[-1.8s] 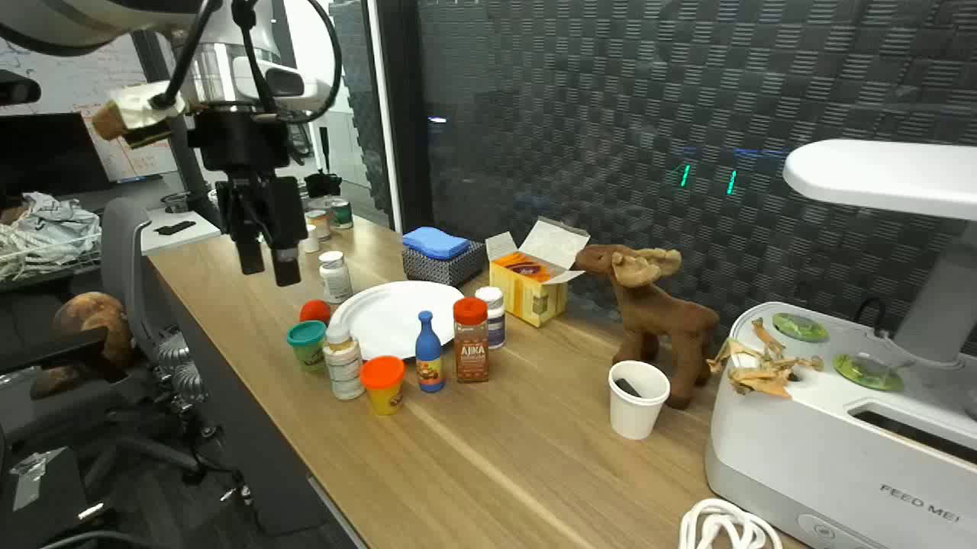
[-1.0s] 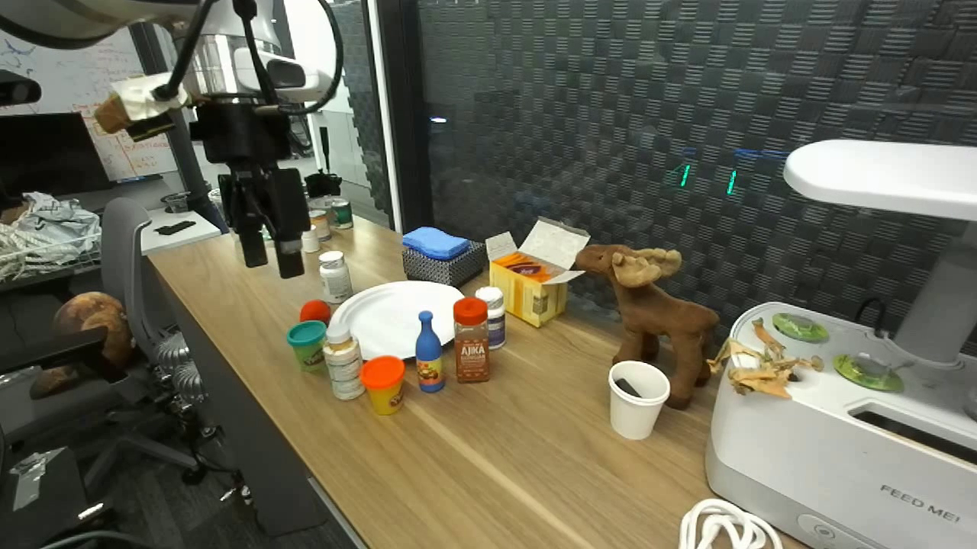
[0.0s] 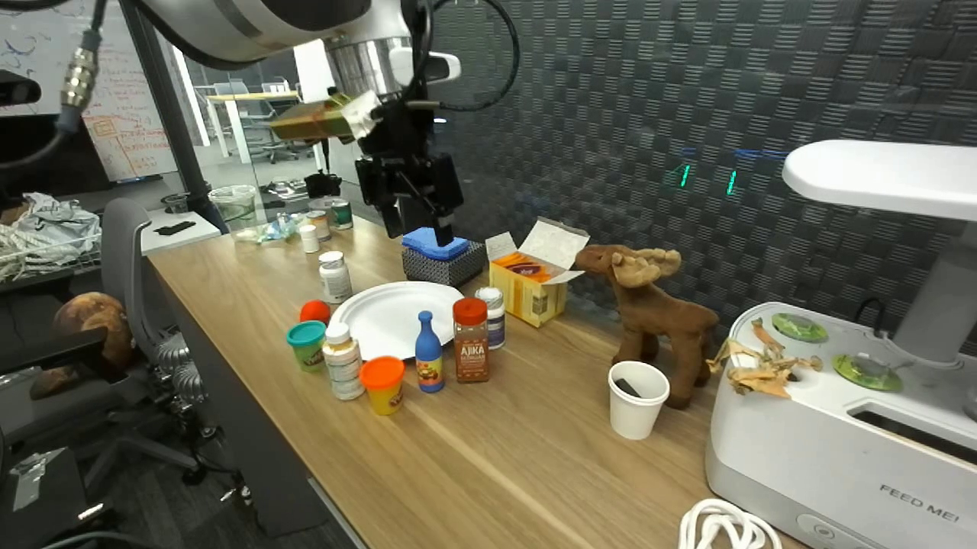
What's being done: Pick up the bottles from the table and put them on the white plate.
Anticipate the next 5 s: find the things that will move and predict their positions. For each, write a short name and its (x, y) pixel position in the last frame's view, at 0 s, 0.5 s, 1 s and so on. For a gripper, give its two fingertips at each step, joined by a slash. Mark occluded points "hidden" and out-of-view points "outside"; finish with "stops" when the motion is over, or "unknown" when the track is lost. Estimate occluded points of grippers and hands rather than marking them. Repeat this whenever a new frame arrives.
white pill bottle with purple label: (490, 317) (490, 317) (490, 317) (491, 317) (501, 317) (479, 291) (434, 279) (412, 276) (411, 284) stops
gripper: (446, 243)/(399, 237) (471, 290)/(424, 282) (502, 296)/(455, 287) (505, 304)/(468, 297) (514, 304)/(490, 303) (488, 274)/(466, 274) (425, 258)/(405, 255) (422, 265)/(403, 261) (420, 274)/(401, 270) (422, 277)/(399, 271) (417, 251)/(379, 242)

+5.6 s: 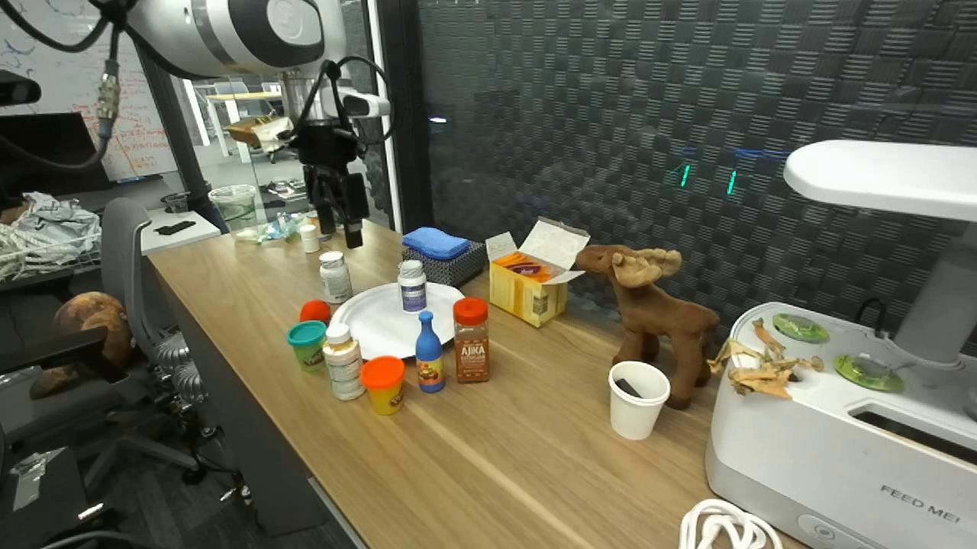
white pill bottle with pale green label: (336, 278) (336, 278) (336, 278) (337, 277) (338, 276) (345, 271) (358, 260) (370, 252) (378, 277) (377, 288) (377, 293)
gripper: (357, 245)/(331, 233) (327, 260)/(307, 245) (321, 254)/(302, 238) (329, 262)/(310, 246) (330, 268)/(320, 259) (335, 267)/(326, 260) (343, 247)/(334, 241) (363, 241)/(355, 234) (370, 265)/(363, 258) (369, 276)/(362, 267) (369, 284)/(363, 275)

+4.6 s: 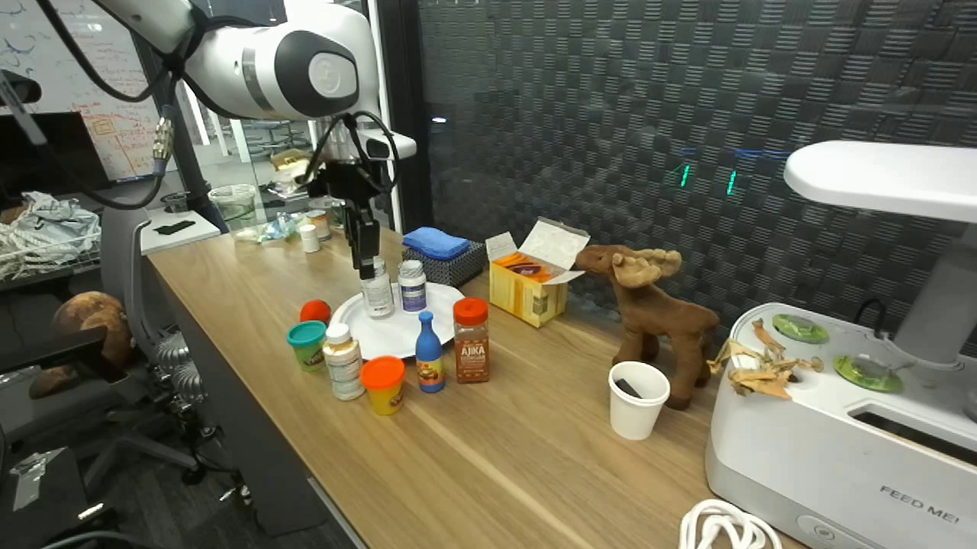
spice jar with red lid: (472, 340) (472, 340) (472, 340) (472, 340) (472, 340) (472, 340) (472, 340) (472, 340) (475, 340) (482, 314) (472, 256)
gripper: (368, 277)/(362, 269) (369, 284)/(363, 275) (373, 268)/(360, 248) (397, 242)/(385, 225) (447, 257)/(428, 236) (460, 289)/(439, 265) (461, 317)/(440, 291) (467, 334)/(451, 309) (467, 329)/(458, 314) (472, 304)/(463, 292) (462, 244)/(452, 236)

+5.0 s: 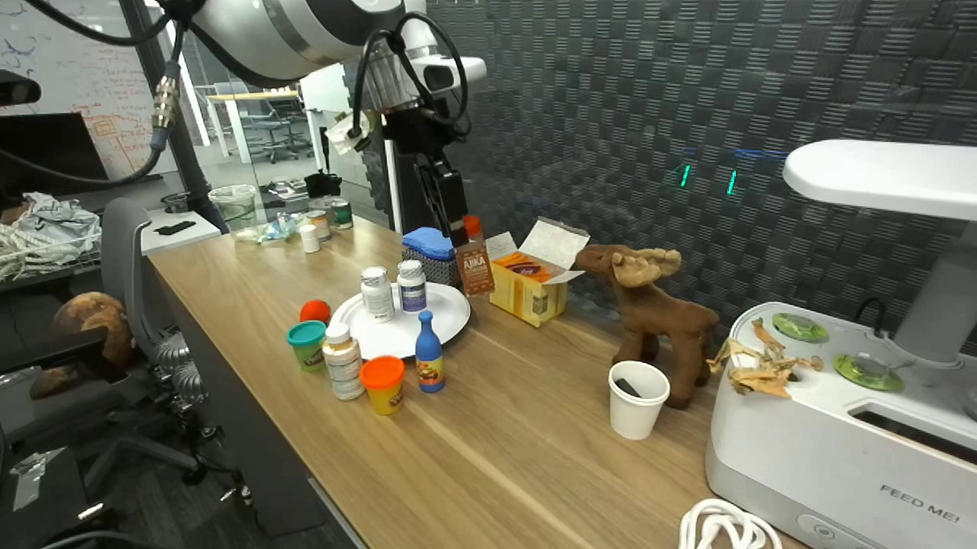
spice jar with red lid: (472, 256) (436, 262) (415, 283) (408, 295) (426, 292) (435, 290) stops
gripper: (462, 244)/(452, 236) (427, 249)/(418, 240) (409, 275)/(400, 264) (398, 283)/(388, 272) (425, 280)/(415, 270) (429, 277)/(419, 267) (428, 276)/(418, 267) (429, 275)/(412, 261) (414, 273)/(397, 257) (362, 300)/(354, 278) (335, 320)/(334, 289)

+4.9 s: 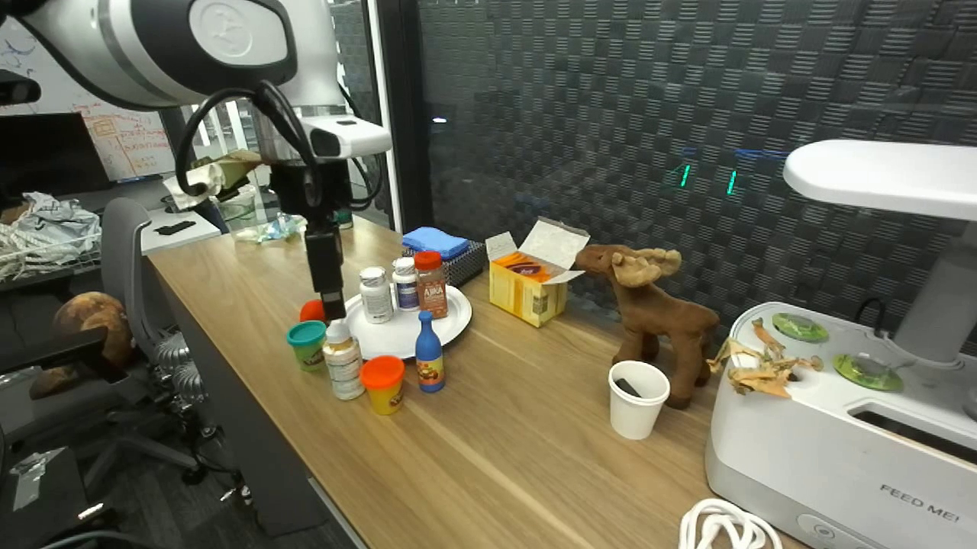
supplement bottle with tan shoulder and white cap: (344, 361) (344, 361) (344, 361) (344, 361) (345, 358) (344, 342) (354, 311) (398, 303) (424, 301) (431, 303) (433, 302)
gripper: (338, 316)/(335, 287) (334, 334)/(335, 298) (330, 339)/(332, 301) (328, 352)/(329, 320) (335, 343)/(336, 330) (327, 328)/(327, 317) (344, 287)/(342, 279) (396, 278)/(392, 269) (417, 291)/(414, 280) (425, 293)/(422, 282) (429, 294)/(424, 280)

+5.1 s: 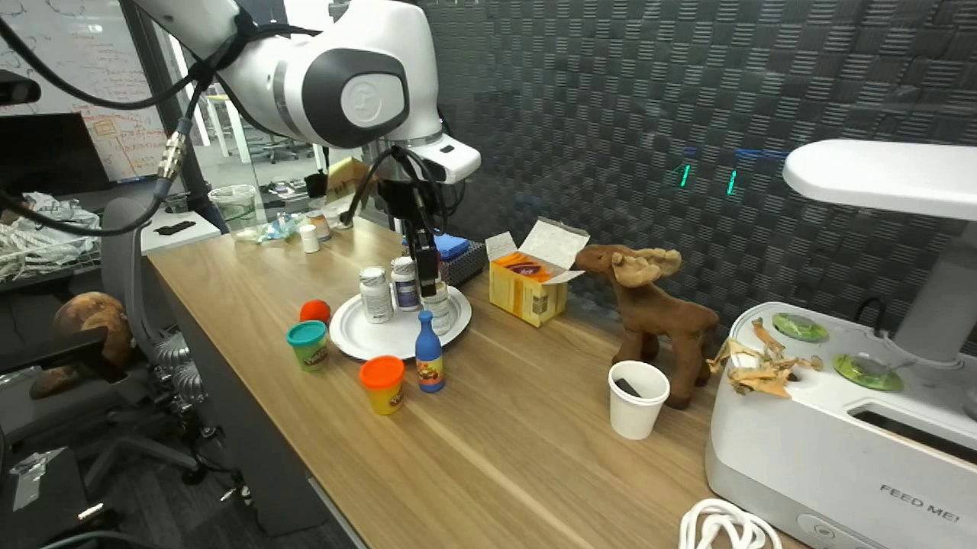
yellow play-dough tub with orange lid: (383, 384) (383, 384) (383, 384) (383, 384) (383, 384) (383, 384) (380, 378) (372, 362) (363, 347) (363, 317) (386, 315)
gripper: (429, 295)/(423, 277) (426, 276)/(414, 248) (413, 251)/(401, 226) (368, 283)/(362, 258) (373, 346)/(362, 315) (372, 396)/(356, 362) (394, 390)/(376, 356) (397, 388)/(386, 368) (387, 374)/(376, 357) (374, 304)/(361, 296) (399, 307)/(386, 298)

